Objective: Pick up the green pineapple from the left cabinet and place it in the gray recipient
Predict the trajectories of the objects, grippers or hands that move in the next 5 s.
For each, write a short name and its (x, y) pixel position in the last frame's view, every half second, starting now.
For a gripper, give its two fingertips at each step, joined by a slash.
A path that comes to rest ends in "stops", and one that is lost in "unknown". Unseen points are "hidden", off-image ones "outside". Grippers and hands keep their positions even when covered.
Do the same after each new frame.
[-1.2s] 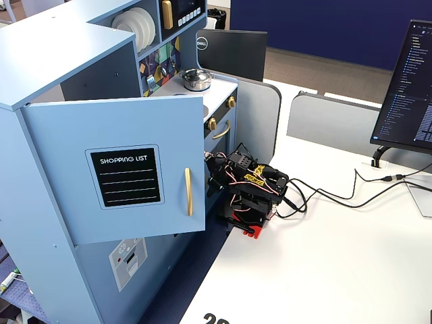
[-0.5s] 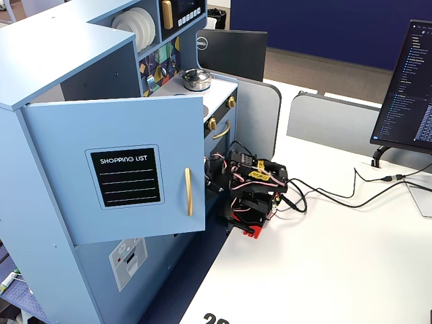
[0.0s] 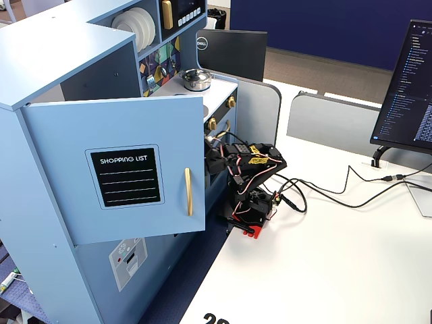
green toy pineapple: hidden hidden hidden hidden hidden hidden hidden (182, 94) (161, 97) hidden hidden
black robot gripper: (176, 181)/(175, 176) (170, 186)/(166, 176) (163, 190)/(157, 177) (153, 189)/(148, 176) (146, 186)/(143, 179) (154, 176)/(152, 169) (174, 130)/(177, 123) (177, 101)/(182, 96) (156, 106)/(163, 101) (157, 126)/(169, 117) (178, 163)/(183, 156)

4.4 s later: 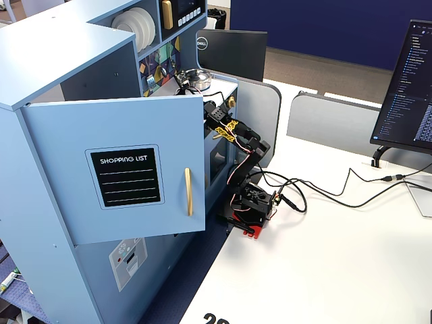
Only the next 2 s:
black robot gripper: (153, 119)/(166, 109) (173, 155)/(180, 149) (194, 192)/(194, 188) (208, 199)/(206, 197) (210, 196)/(209, 195)

